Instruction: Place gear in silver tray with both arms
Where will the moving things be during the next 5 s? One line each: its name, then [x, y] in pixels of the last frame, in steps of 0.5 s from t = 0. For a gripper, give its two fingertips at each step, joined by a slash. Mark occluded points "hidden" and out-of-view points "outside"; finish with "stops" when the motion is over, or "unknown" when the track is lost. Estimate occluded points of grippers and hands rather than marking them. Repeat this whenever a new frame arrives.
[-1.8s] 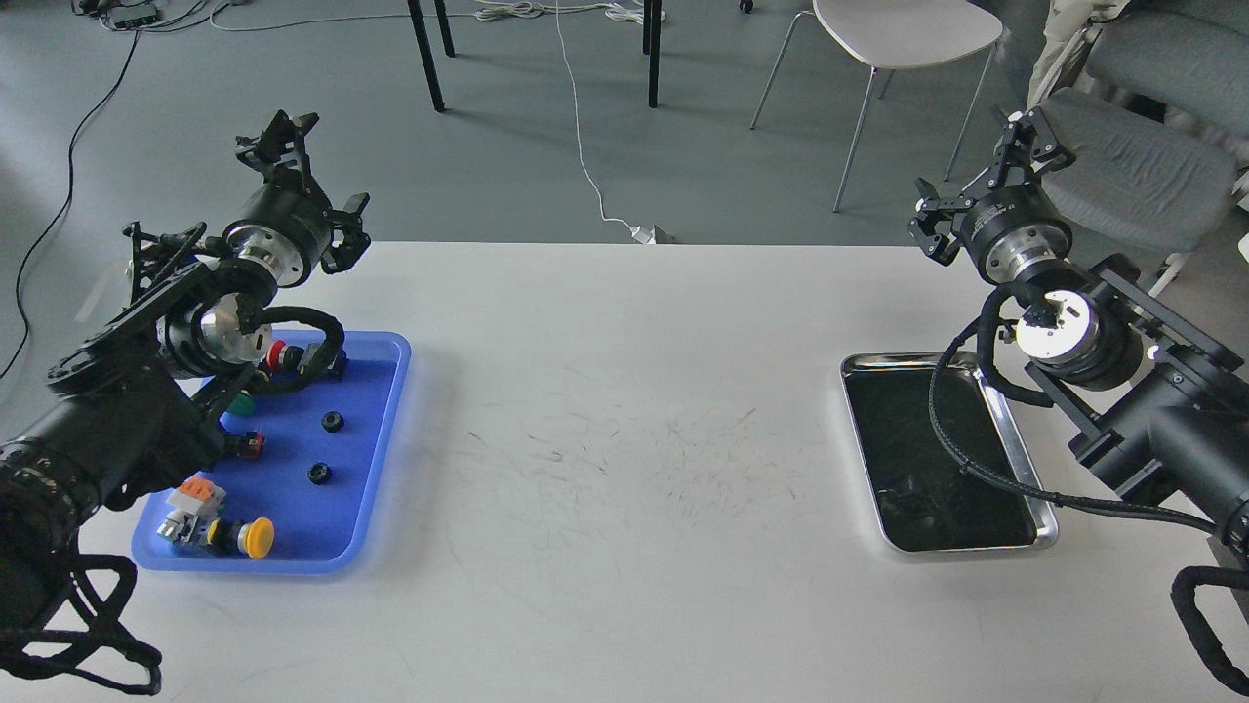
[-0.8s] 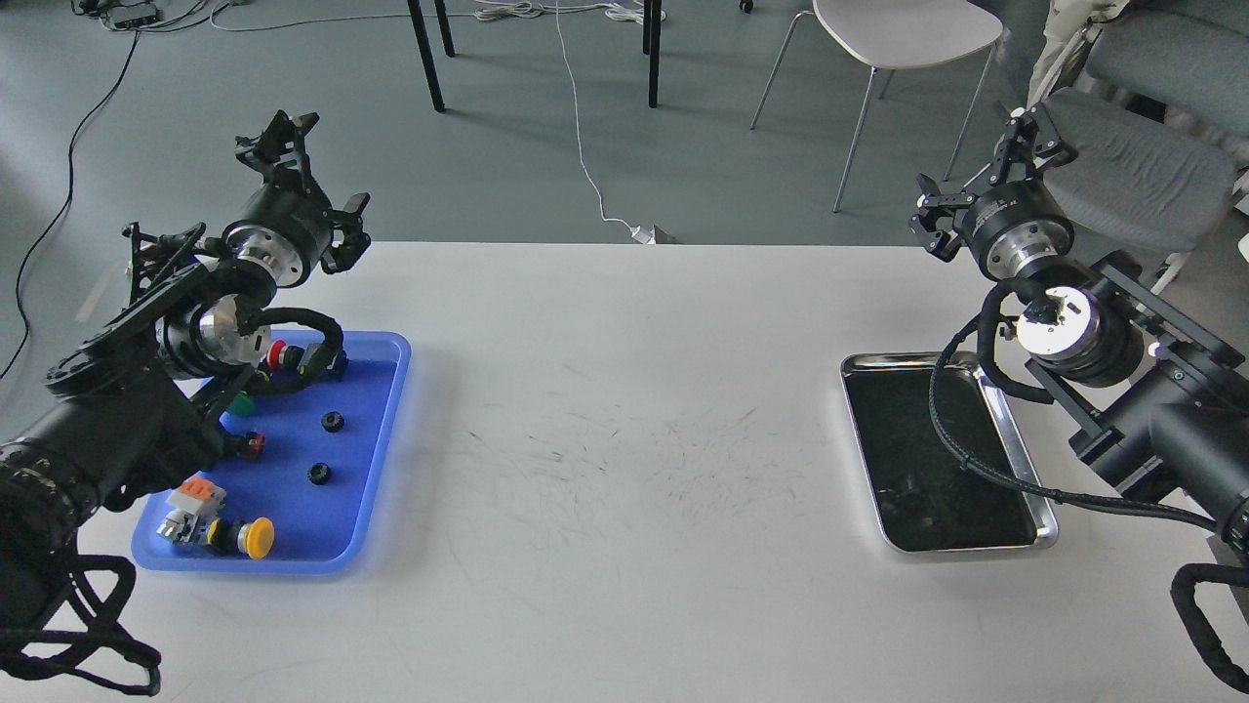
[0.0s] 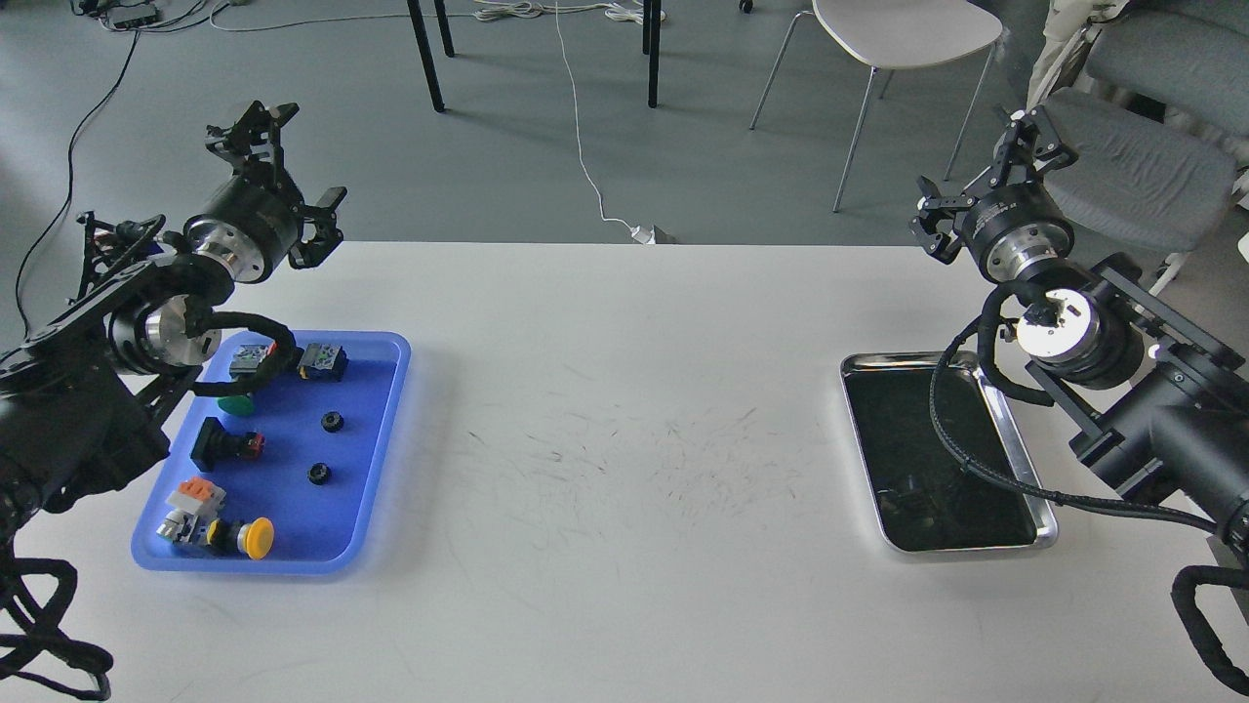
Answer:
robot's left gripper: [286, 113]/[335, 188] [246, 127]/[282, 206] [229, 123]/[266, 206] [222, 72]/[234, 147] [239, 91]/[238, 159] [290, 159]/[265, 208] [297, 166]/[263, 203] [309, 188]/[271, 220] [275, 233]/[220, 243] [248, 225]/[185, 219] [267, 257]/[202, 238]

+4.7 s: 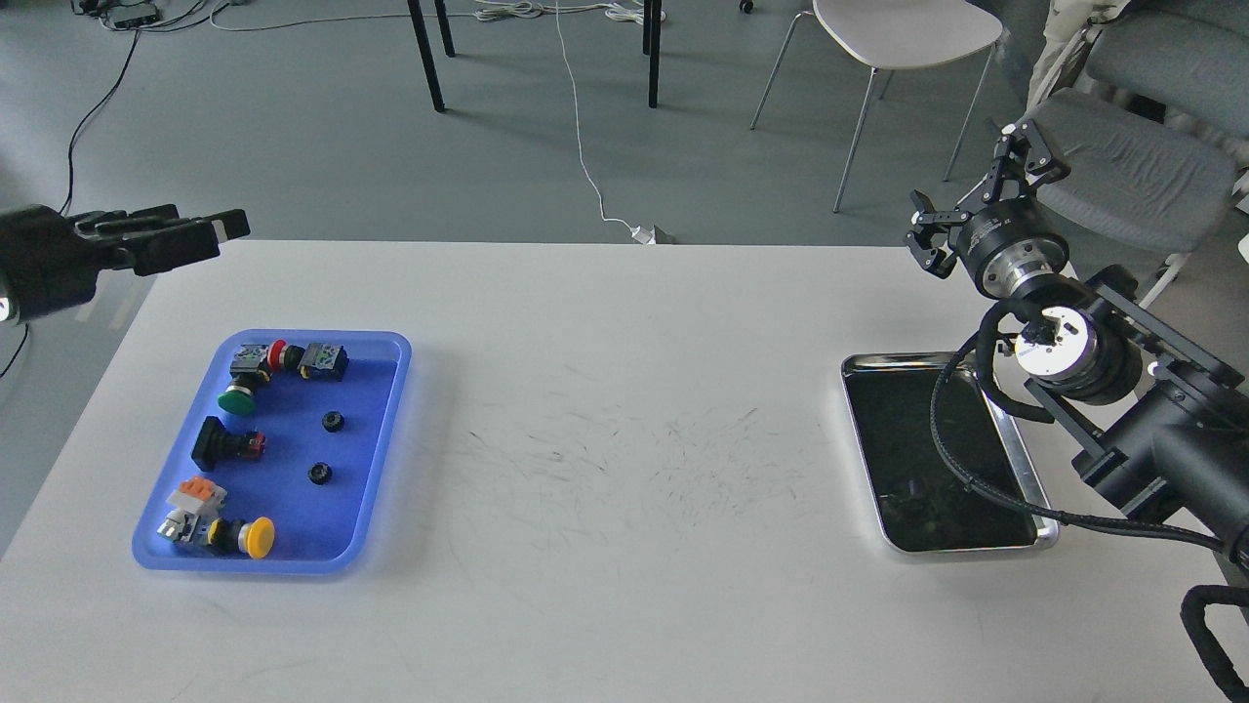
robot's left gripper: [239, 217]/[176, 216] [308, 299]/[246, 267] [366, 364]/[313, 325] [382, 395]/[331, 358] [370, 429]/[319, 392] [374, 432]/[327, 392] [382, 425]/[337, 386] [362, 427]/[321, 390] [363, 431]/[325, 396] [362, 427]/[332, 398] [357, 430]/[333, 407]
robot's right gripper: [988, 122]/[920, 188] [985, 121]/[919, 188] [993, 124]/[926, 191] [1045, 92]/[967, 159] [1060, 85]/[980, 153] [1059, 87]/[980, 155] [1060, 88]/[981, 156] [1054, 90]/[976, 158] [1050, 92]/[973, 160] [1044, 98]/[968, 165] [1042, 99]/[966, 166]

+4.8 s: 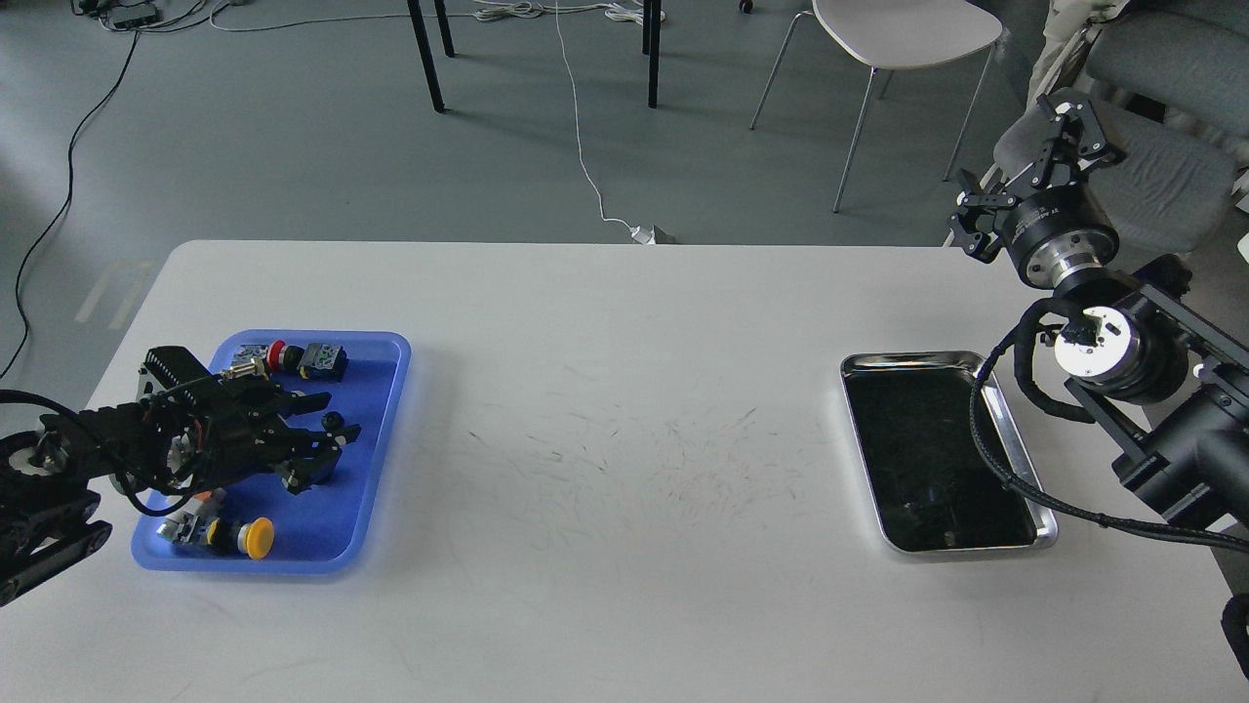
small black gear: [332, 422] [334, 423] [338, 426] [342, 428] [346, 400] [421, 315] [497, 231] [644, 303] [749, 410] [773, 449] [746, 439]
robot's left gripper: [356, 431]/[331, 406] [358, 429]/[338, 409] [350, 430]/[336, 417] [343, 429]/[338, 423] [320, 407]/[315, 403] [265, 276]/[259, 275] [434, 169]/[430, 168] [675, 289]/[670, 286] [754, 421]/[750, 417] [796, 468]/[792, 463] [737, 428]/[731, 424]
robot's right gripper: [1042, 98]/[967, 166] [1041, 101]/[966, 168] [1033, 104]/[960, 172] [1032, 105]/[959, 173] [1023, 114]/[953, 182] [1018, 124]/[951, 191] [1018, 120]/[952, 189] [1046, 77]/[975, 150] [1070, 44]/[994, 121] [1083, 38]/[1006, 116] [1082, 43]/[1006, 120]

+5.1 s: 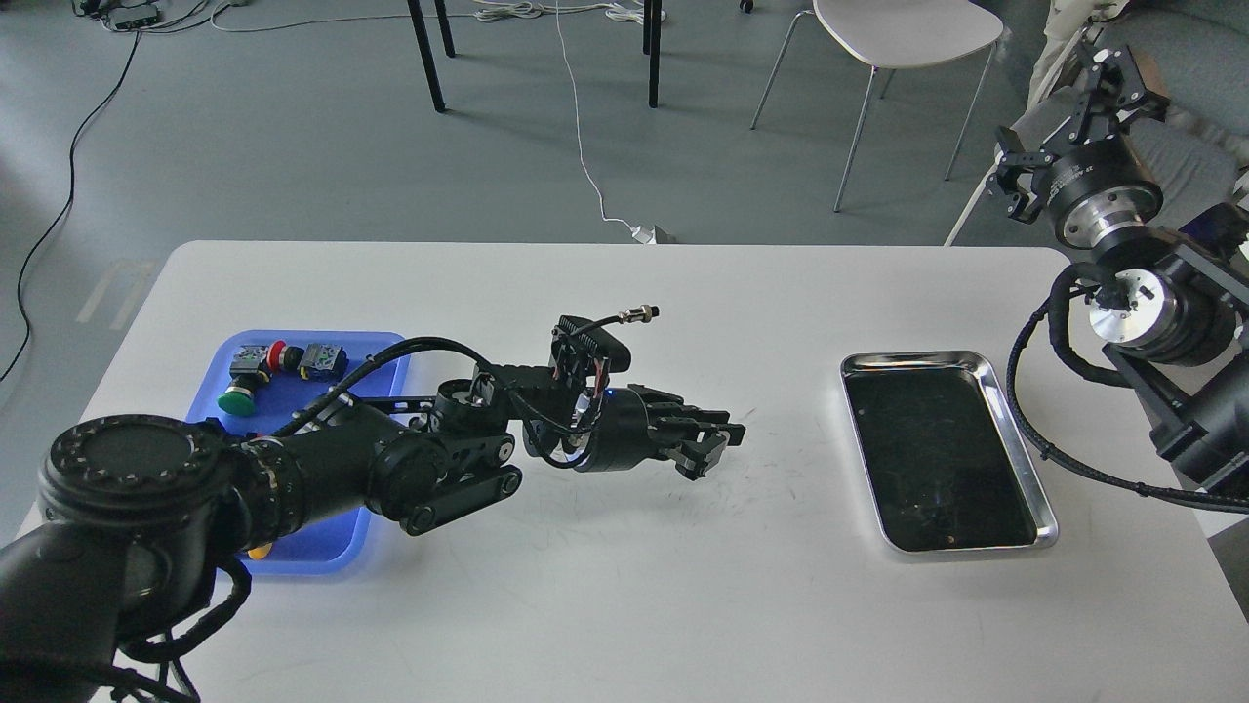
small black gear: [736, 434] [749, 445] [763, 458] [769, 476] [767, 478] [763, 515] [750, 527] stops
robot's left gripper: [736, 430]/[730, 426] [749, 441]/[744, 437] [763, 455]/[756, 450] [772, 474]/[763, 467] [772, 478]/[759, 468] [774, 479]/[755, 465] [778, 458]/[750, 440] [773, 278]/[726, 277] [714, 124]/[667, 156] [526, 28]/[510, 92] [410, 22]/[425, 101]
robot's right gripper: [1082, 45]/[1006, 122] [1085, 50]/[1009, 127] [1084, 61]/[1010, 136] [1086, 61]/[1012, 136] [1077, 66]/[1006, 142] [1076, 67]/[1005, 143] [1071, 76]/[1002, 151] [1074, 83]/[1015, 164] [1064, 81]/[1022, 166] [1035, 62]/[1010, 145] [964, 117]/[972, 184]

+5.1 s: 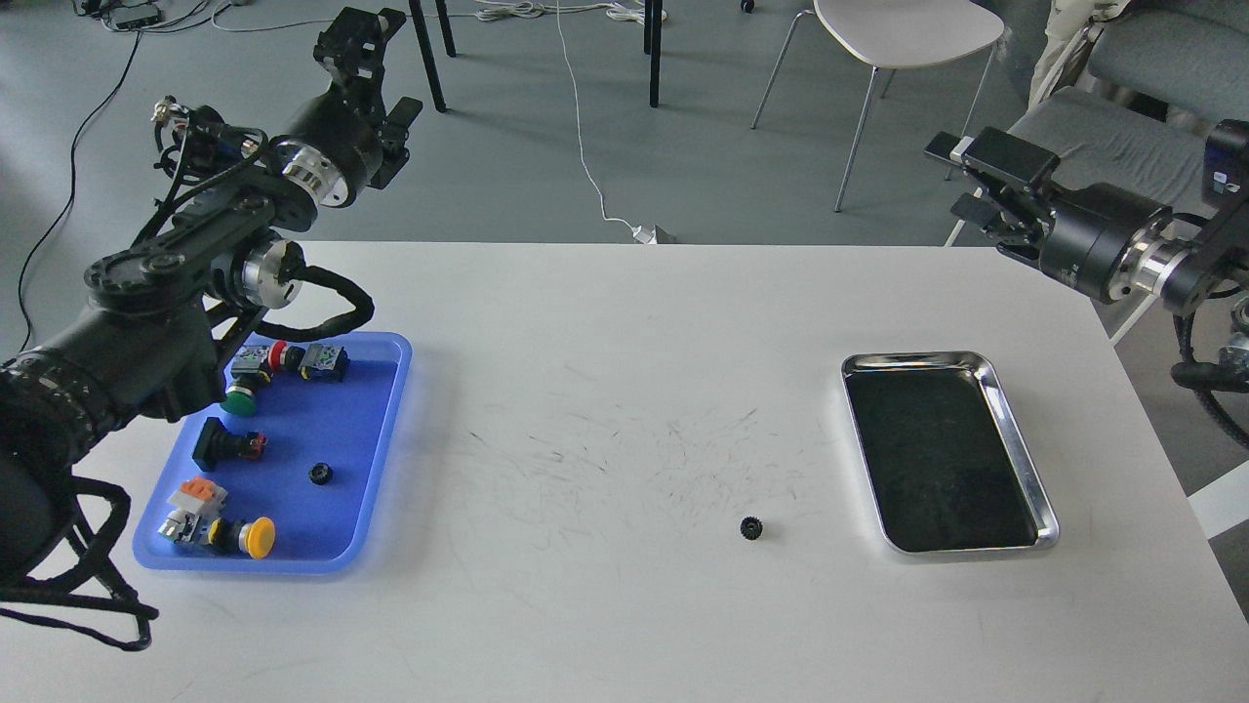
robot's left gripper: [391, 19]/[411, 100] [374, 33]/[401, 113] [340, 108]/[374, 184] [324, 103]/[363, 179] [328, 103]/[367, 178] [316, 103]/[358, 178] [315, 100]/[358, 175] [314, 99]/[357, 174] [311, 98]/[355, 172] stops
robot's right gripper: [937, 138]/[958, 195] [852, 268]/[901, 275] [805, 348]/[852, 323] [785, 400]/[825, 352] [766, 448]/[796, 388] [779, 467]/[808, 404] [756, 522]/[773, 457] [760, 547]/[770, 484] [750, 562]/[756, 498] [756, 557]/[759, 508] [748, 558]/[750, 516]

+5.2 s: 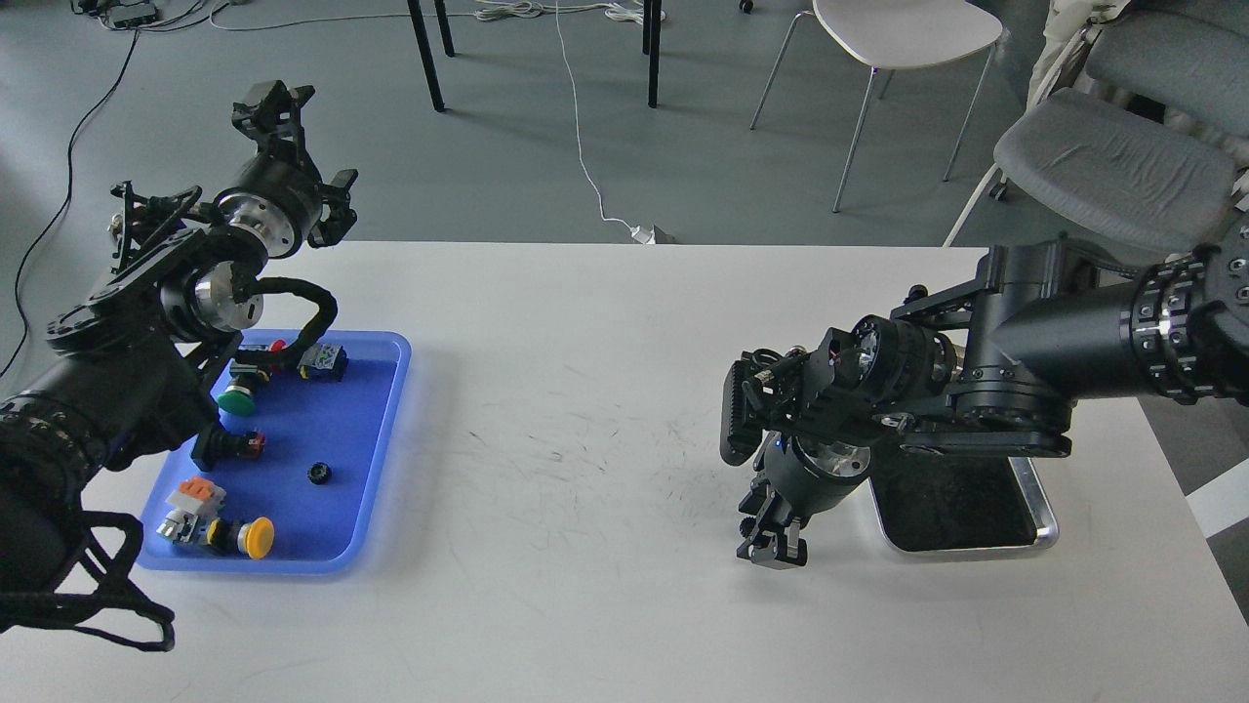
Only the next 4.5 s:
small black gear: [749, 527] [749, 527] [750, 526] [761, 504] [815, 419] [911, 405] [946, 401] [938, 403] [927, 405] [923, 406]
robot's left gripper: [301, 96]/[345, 170] [299, 98]/[344, 172] [300, 102]/[345, 175] [301, 104]/[345, 177] [300, 109]/[343, 182] [301, 111]/[345, 184] [280, 109]/[325, 183] [268, 109]/[314, 182] [265, 105]/[314, 178] [253, 101]/[303, 175]
robot's right gripper: [751, 557]/[753, 515] [753, 549]/[755, 514] [750, 546]/[751, 522] [760, 526]/[760, 525] [822, 424]/[822, 423] [936, 405]/[936, 404] [956, 407]/[956, 406] [948, 408]/[953, 400] [919, 414]/[937, 388] [871, 368]/[911, 327]

